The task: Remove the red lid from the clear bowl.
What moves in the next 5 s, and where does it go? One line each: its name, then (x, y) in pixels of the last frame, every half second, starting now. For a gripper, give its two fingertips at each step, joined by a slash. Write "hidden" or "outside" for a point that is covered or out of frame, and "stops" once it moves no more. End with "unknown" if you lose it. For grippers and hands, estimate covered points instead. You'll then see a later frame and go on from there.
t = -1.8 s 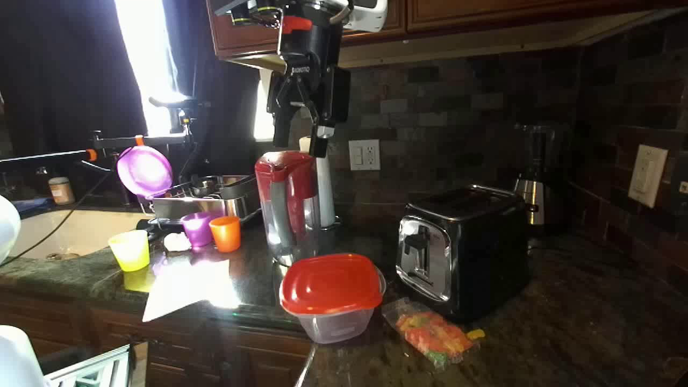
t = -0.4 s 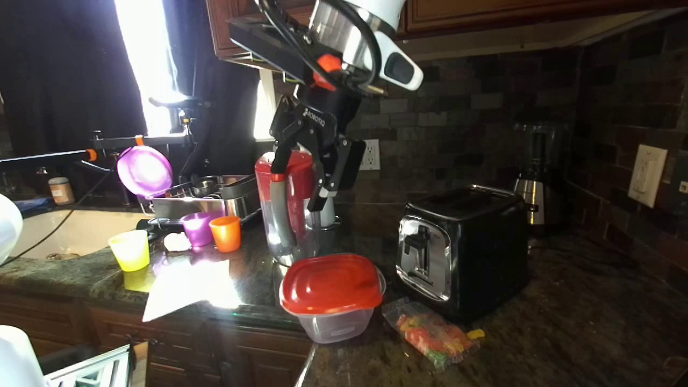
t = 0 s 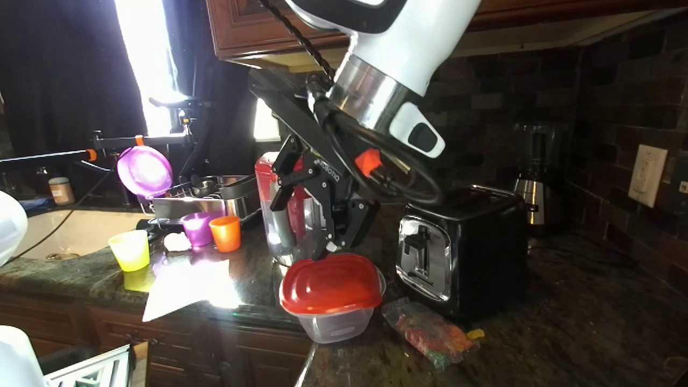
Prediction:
red lid: (331, 283) (331, 283) (331, 283) (331, 283) (331, 283) (331, 283) (331, 283) (332, 279) (334, 276) (337, 273) (335, 265)
clear plastic bowl: (333, 303) (333, 303) (333, 303) (333, 303) (333, 303) (333, 303) (333, 303) (334, 299) (336, 295) (341, 293) (340, 288)
gripper: (316, 258)/(277, 213) (323, 289)/(284, 238) (326, 287)/(286, 237) (340, 303)/(298, 251) (369, 319)/(324, 269) (379, 326)/(337, 280) (381, 324)/(341, 278) (377, 315)/(352, 286) (374, 300)/(367, 291) (378, 291)/(372, 285) (366, 270)/(363, 266)

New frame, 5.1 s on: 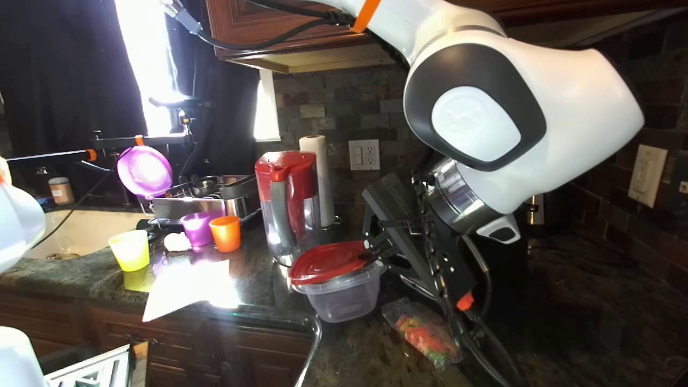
red lid: (334, 262) (338, 253) (343, 246) (343, 242) (342, 236) (342, 230) (340, 226) (343, 243) (348, 269) stops
gripper: (365, 264)/(362, 260) (367, 254)/(364, 250) (365, 242)/(363, 237) (364, 238)/(363, 234) (362, 229)/(362, 224) (362, 219)/(361, 214) (360, 208)/(360, 203) (358, 201)/(358, 196) (359, 194)/(359, 189) (377, 232)/(374, 203) (384, 292)/(370, 230)

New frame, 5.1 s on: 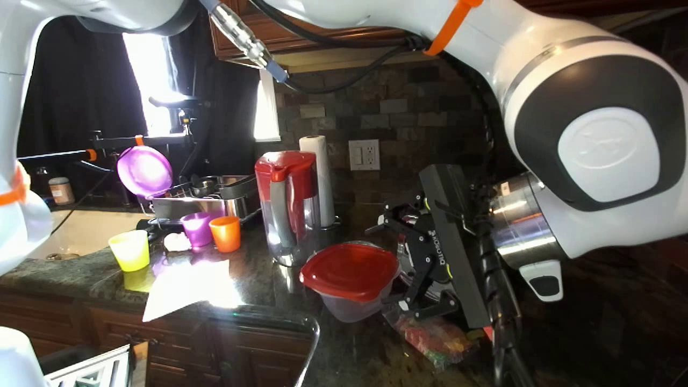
red lid: (348, 270) (348, 270) (348, 270) (348, 270) (350, 267) (350, 263) (342, 252) (334, 236) (327, 235) (326, 262) (351, 306)
gripper: (383, 300)/(368, 238) (385, 318)/(368, 259) (377, 323)/(363, 265) (368, 315)/(358, 260) (362, 304)/(357, 276) (362, 293)/(361, 284) (352, 277)/(351, 269) (346, 260)/(345, 251) (347, 255)/(344, 246) (353, 276)/(349, 265) (396, 331)/(388, 319)

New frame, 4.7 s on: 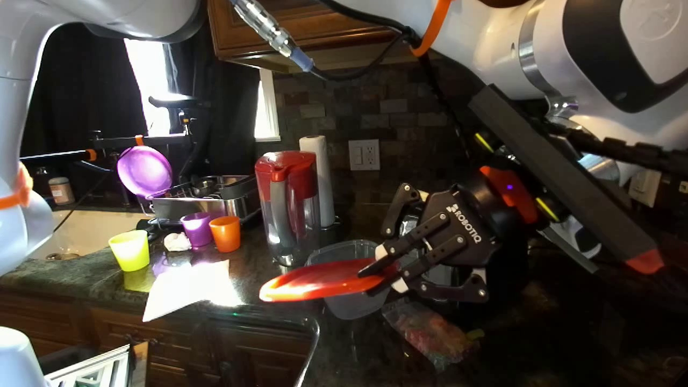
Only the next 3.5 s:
red lid: (328, 281) (370, 328) (413, 375) (407, 374) (388, 385) stops
gripper: (367, 295)/(361, 283) (430, 362)/(419, 349) outside/(445, 386) outside outside/(432, 372) (453, 349)/(390, 296) (433, 291)/(368, 259) (414, 265)/(350, 243)

